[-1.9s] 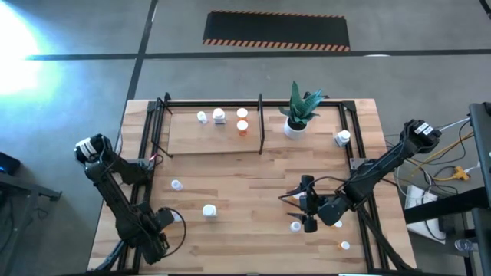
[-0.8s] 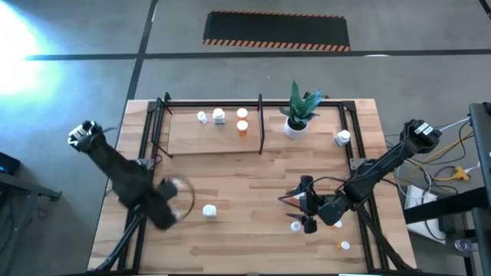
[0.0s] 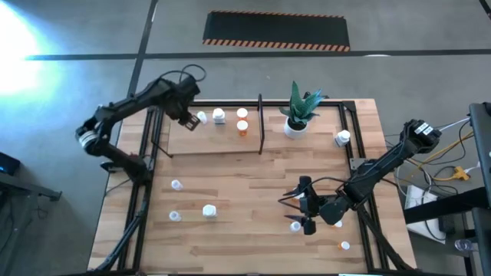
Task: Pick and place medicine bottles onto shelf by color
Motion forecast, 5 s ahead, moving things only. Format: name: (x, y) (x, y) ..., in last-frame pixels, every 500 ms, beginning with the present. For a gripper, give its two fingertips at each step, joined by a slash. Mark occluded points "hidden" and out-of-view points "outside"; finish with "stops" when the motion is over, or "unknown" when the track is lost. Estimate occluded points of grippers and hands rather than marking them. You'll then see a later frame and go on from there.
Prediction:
square white bottle: (209, 211) (209, 211) (209, 211) (209, 211) (209, 211) (209, 211) (209, 211) (212, 208) (217, 191) (220, 167) (220, 141)
robot's left gripper: (180, 118)/(183, 121) (179, 115)/(183, 118) (180, 113)/(184, 116) (179, 113)/(185, 118) (166, 116)/(174, 123) (188, 147)/(194, 156) (205, 200)/(206, 212) (212, 200)/(215, 212) (214, 199)/(217, 207) (220, 141)/(223, 148) (219, 122)/(221, 130)

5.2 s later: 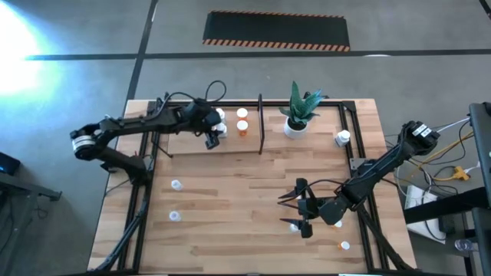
square white bottle: (342, 139) (342, 139) (342, 139) (342, 139) (342, 139) (342, 139) (342, 139) (342, 139) (333, 144) (320, 149) (317, 152)
robot's left gripper: (220, 123)/(222, 131) (218, 121)/(221, 129) (217, 119)/(220, 130) (212, 116)/(217, 129) (230, 141)/(233, 156) (240, 156)/(242, 171) stops
robot's right gripper: (280, 218)/(279, 199) (280, 218)/(279, 199) (280, 218)/(279, 199) (283, 212)/(283, 193) (324, 152)/(336, 140) (334, 135)/(348, 128) (341, 134)/(349, 130) (340, 136)/(347, 132) (330, 142)/(336, 138) (315, 153)/(320, 147) (314, 151)/(325, 143)

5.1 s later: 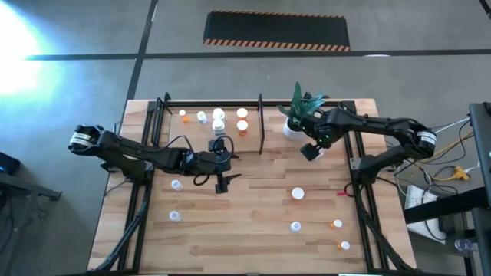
square white bottle: (317, 153) (318, 153) (316, 156) hidden (313, 158) hidden hidden hidden hidden (298, 165) hidden
robot's left gripper: (239, 158)/(241, 173) (239, 158)/(241, 174) (229, 176)/(229, 194) (220, 178)/(221, 195) stops
robot's right gripper: (313, 151)/(324, 143) (313, 149)/(319, 145) (300, 155)/(303, 152) (306, 159)/(307, 156) (317, 163)/(321, 154) (312, 158)/(315, 149) (312, 157)/(314, 150) (288, 165)/(288, 163) (308, 166)/(308, 161) (303, 167)/(303, 157) (295, 163)/(295, 157)

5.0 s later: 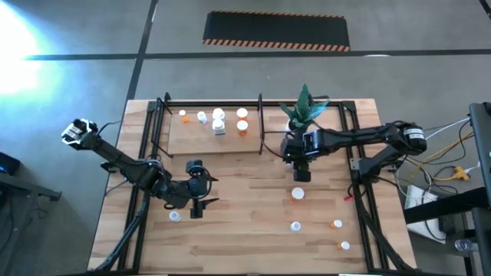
square white bottle: hidden (269, 168) (263, 166) (259, 166) hidden hidden (240, 202) (241, 201) (241, 198) (242, 196) (242, 191)
robot's left gripper: (218, 181)/(219, 197) (218, 181)/(219, 197) (218, 181)/(219, 197) (218, 181)/(219, 197) (218, 182)/(219, 199) (218, 182)/(219, 199) (218, 182)/(219, 199) (218, 184)/(218, 200) (218, 184)/(218, 200) (221, 188)/(222, 205) (232, 186)/(234, 203)
robot's right gripper: (295, 163)/(295, 157) (285, 166)/(285, 163) (279, 172)/(275, 163) (266, 191)/(261, 183) (264, 171)/(257, 164) (260, 180)/(253, 174) (250, 197)/(244, 188) (246, 205)/(235, 192) (246, 205)/(240, 196) (245, 202)/(243, 196) (243, 194)/(242, 188)

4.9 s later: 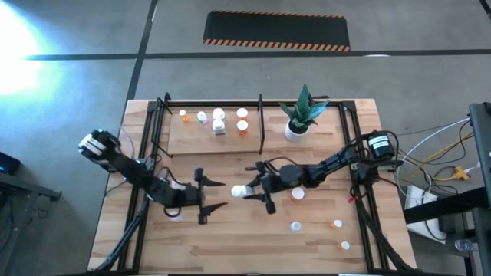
square white bottle: (242, 191) (242, 190) (242, 190) (242, 190) (231, 185) (222, 161) (222, 144) (221, 141) (218, 139) stops
robot's left gripper: (227, 185)/(228, 202) (238, 181)/(242, 197) (236, 180)/(241, 195) (239, 183)/(241, 192) (236, 183)/(238, 192) (222, 147)/(224, 155) (226, 136)/(228, 144) (227, 133)/(229, 142) (223, 132)/(225, 141) stops
robot's right gripper: (244, 195)/(242, 188) (243, 193)/(241, 187) (242, 194)/(241, 187) (242, 194)/(241, 187) (248, 198)/(245, 184) (262, 187)/(261, 171) (264, 194)/(262, 179) stops

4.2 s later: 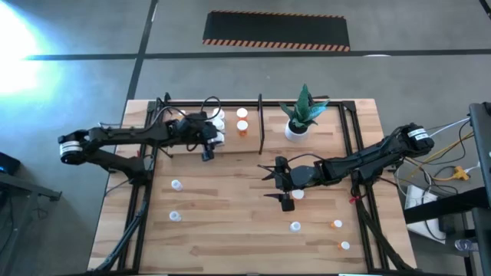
robot's left gripper: (219, 132)/(221, 141) (220, 133)/(222, 142) (220, 133)/(222, 143) (220, 127)/(223, 141) (217, 141)/(218, 154) (218, 147)/(219, 150) (217, 143)/(217, 143) (209, 152)/(209, 153) (180, 190)/(181, 191) (168, 186)/(176, 194) (171, 180)/(181, 186)

